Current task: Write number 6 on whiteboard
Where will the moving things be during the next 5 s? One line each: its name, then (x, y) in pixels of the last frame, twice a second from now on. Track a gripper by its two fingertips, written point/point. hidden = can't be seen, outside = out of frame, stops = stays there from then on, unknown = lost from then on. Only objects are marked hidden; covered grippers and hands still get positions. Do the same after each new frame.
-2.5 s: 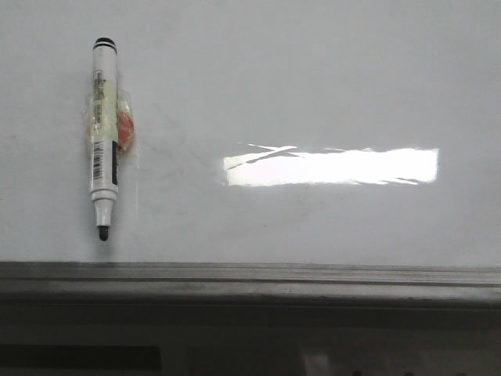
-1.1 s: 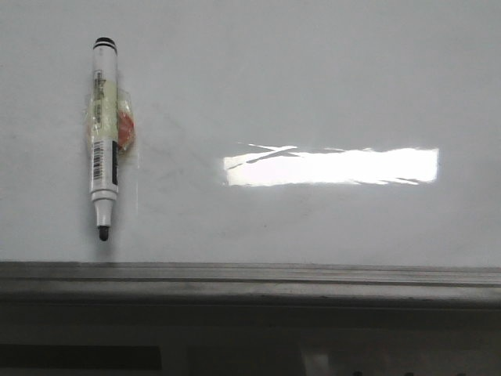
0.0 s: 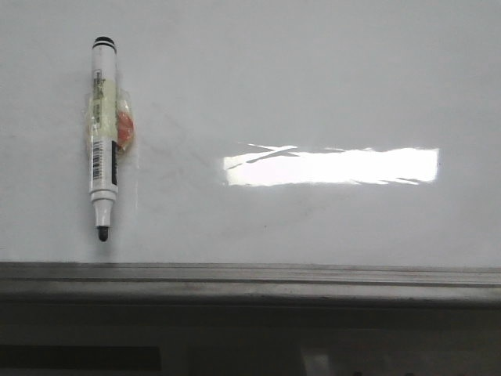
white marker with taped red magnet: (106, 135) (106, 135) (106, 135) (106, 135) (117, 135) (147, 162) (161, 90) (166, 82) (169, 102) (206, 24) (186, 30)
left black gripper: outside outside (80, 74)/(63, 78) (149, 148)/(98, 135) (139, 142)/(95, 125) (160, 183)/(129, 168) (165, 125)/(137, 102) (168, 124)/(138, 90) (169, 122)/(132, 68) outside outside
right black gripper: outside outside outside outside outside outside (382, 67)/(418, 70) (208, 22)/(269, 26) (163, 35)/(222, 38) outside (196, 0)/(218, 2)

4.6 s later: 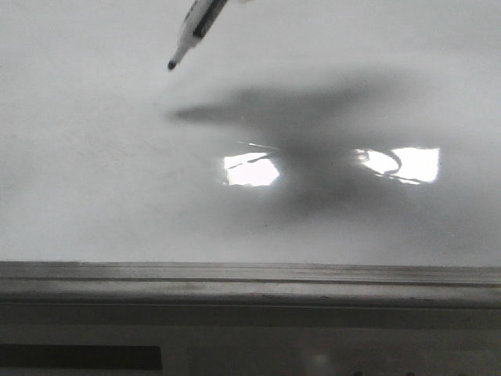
white marker with taped red magnet: (215, 3) (179, 37) (146, 53) (114, 70) (86, 84) (80, 89) (46, 103) (18, 122) (34, 128) (38, 124) (41, 125)
left black gripper: outside outside outside outside (104, 163)/(62, 125) (96, 158)/(59, 130) (65, 158)/(31, 140) (38, 169)/(6, 154) (57, 168)/(18, 148) (67, 155)/(24, 136) (73, 131)/(37, 119)
right black gripper: outside (196, 0)/(218, 2) (152, 7)/(185, 9) (107, 13)/(152, 17) (67, 19)/(134, 27) (42, 20)/(176, 44) (64, 28)/(195, 49) (69, 35)/(196, 53) stops

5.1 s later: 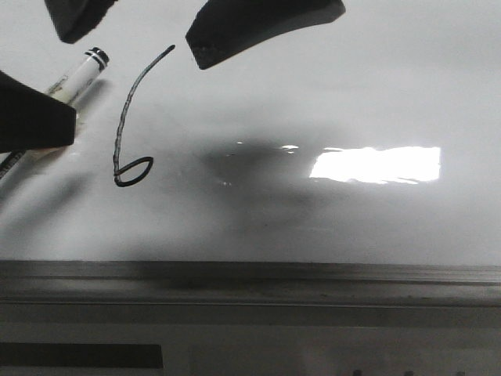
right black gripper: (67, 35)/(195, 53) (83, 44)/(193, 60) outside outside outside outside outside outside outside outside outside

